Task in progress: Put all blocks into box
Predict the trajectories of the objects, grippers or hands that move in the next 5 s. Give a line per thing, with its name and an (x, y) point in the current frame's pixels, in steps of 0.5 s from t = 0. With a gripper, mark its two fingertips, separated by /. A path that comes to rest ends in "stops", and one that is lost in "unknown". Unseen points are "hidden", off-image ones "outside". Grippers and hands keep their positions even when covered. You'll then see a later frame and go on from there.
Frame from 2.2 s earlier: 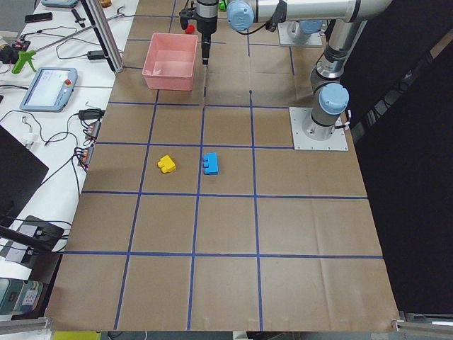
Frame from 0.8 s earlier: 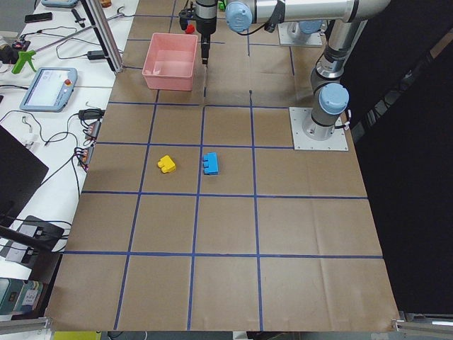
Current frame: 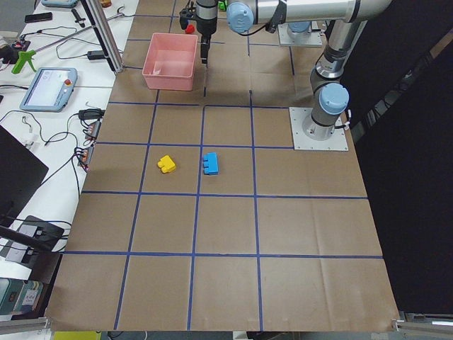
robot's left gripper: (205, 63)/(207, 49) (201, 75)/(205, 61) (199, 104)/(209, 89) (199, 127)/(217, 115) (195, 143)/(216, 136) (199, 158)/(219, 152) (200, 163)/(220, 157) (199, 164)/(218, 160) (202, 164)/(221, 159) (203, 163)/(222, 160) (206, 164)/(219, 163)
robot's right gripper: outside outside outside outside (223, 7)/(218, 0) (224, 8)/(219, 2) (225, 8)/(221, 2) (226, 9)/(222, 4) (223, 4)/outside outside outside

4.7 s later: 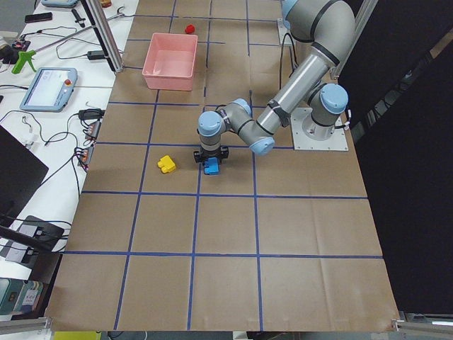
blue block: (211, 164) (205, 152) (198, 140) (186, 114) (174, 87) (161, 60) (168, 60) (170, 63) (168, 65) stops
robot's left gripper: (204, 164)/(221, 161) (205, 165)/(218, 164) (194, 143)/(207, 144) (174, 105)/(187, 106) (161, 72)/(173, 74) (157, 57)/(169, 59) (164, 58)/(176, 59) (166, 57)/(181, 55) (163, 66)/(179, 61) (161, 87)/(176, 76) (159, 118)/(173, 104)
robot's right gripper: outside outside outside outside outside outside outside outside outside outside (174, 22)/(177, 16)

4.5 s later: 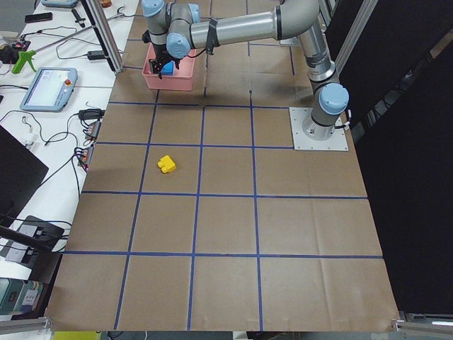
yellow block: (166, 164) (166, 164) (166, 164) (166, 164) (166, 164) (166, 164) (167, 165) (168, 166) (164, 132) (165, 101) (168, 73)
robot's left gripper: (161, 89)/(176, 78) (160, 121)/(173, 106) (158, 141)/(175, 129) (156, 154)/(173, 144) (158, 164)/(175, 153) (159, 168)/(175, 158) (159, 170)/(175, 160) (163, 170)/(174, 164) (157, 146)/(170, 142) (158, 96)/(170, 92) (163, 68)/(173, 65)
robot's right gripper: outside (173, 25)/(176, 18) (169, 48)/(172, 41) (169, 48)/(173, 39) (169, 36)/(173, 27) (173, 9)/(175, 1) (184, 0)/outside (190, 10)/(184, 4) (189, 23)/(181, 16) (189, 33)/(181, 26) (192, 37)/(186, 32)

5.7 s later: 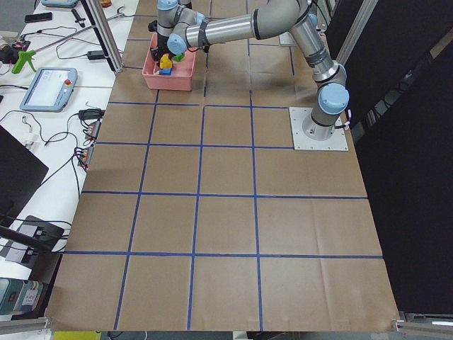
robot's left gripper: (160, 66)/(170, 64) (159, 64)/(173, 61) (156, 64)/(172, 59) (170, 69)/(181, 59) (200, 68)/(202, 55) (214, 64)/(214, 51) (212, 63)/(212, 50) (209, 62)/(209, 49) (208, 61)/(208, 48) (208, 61)/(208, 48) (212, 60)/(212, 47)
robot's right gripper: (191, 35)/(187, 32) (186, 27)/(183, 25) (179, 9)/(176, 6) (174, 10)/(173, 7) (170, 38)/(170, 34) (172, 54)/(172, 47) (171, 49)/(172, 39) (176, 20)/(179, 11) (196, 1)/outside outside outside

